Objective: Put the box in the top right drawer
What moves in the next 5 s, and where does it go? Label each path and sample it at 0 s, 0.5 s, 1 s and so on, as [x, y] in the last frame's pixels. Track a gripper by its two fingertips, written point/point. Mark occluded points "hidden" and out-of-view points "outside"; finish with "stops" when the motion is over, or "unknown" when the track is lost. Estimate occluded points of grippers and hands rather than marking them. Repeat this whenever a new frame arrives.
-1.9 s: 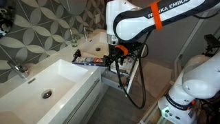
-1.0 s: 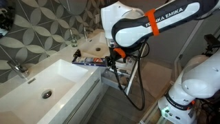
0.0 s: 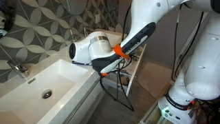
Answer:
flat blue printed box: [89, 61] hidden hidden hidden hidden [89, 61] [89, 61] [89, 61] [90, 61] [90, 60] [96, 59]
gripper: [119, 57]/[111, 65] [118, 56]/[110, 64] [111, 57]/[105, 65] [105, 59]/[100, 67] [103, 63]/[99, 71] [104, 61]/[101, 69] [105, 59]/[103, 66] [105, 59]/[104, 65] [104, 59]/[104, 64] [104, 60]/[104, 62] [107, 58]/[106, 60]

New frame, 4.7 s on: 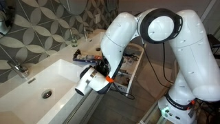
flat blue printed box: [89, 59] [101, 59] [113, 59] [122, 59] [124, 61] [127, 64] [129, 64] [127, 63] [125, 64] [124, 65] [123, 66]
gripper: [105, 59]/[104, 61] [110, 59]/[110, 61] [125, 65]/[124, 67] [134, 67]/[133, 69] [135, 67]/[134, 69] [138, 69]/[137, 71] [139, 66]/[139, 68] [136, 62]/[137, 64] [134, 62]/[135, 64] [133, 62]/[133, 64] [131, 61]/[131, 63]

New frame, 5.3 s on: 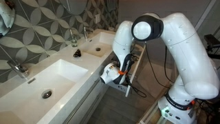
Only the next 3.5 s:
gripper: [130, 60]/[130, 65] [128, 61]/[129, 66] [125, 63]/[125, 70] [124, 64]/[122, 71] [122, 64]/[120, 71] [127, 63]/[123, 71] [126, 62]/[121, 70] [122, 59]/[117, 67]

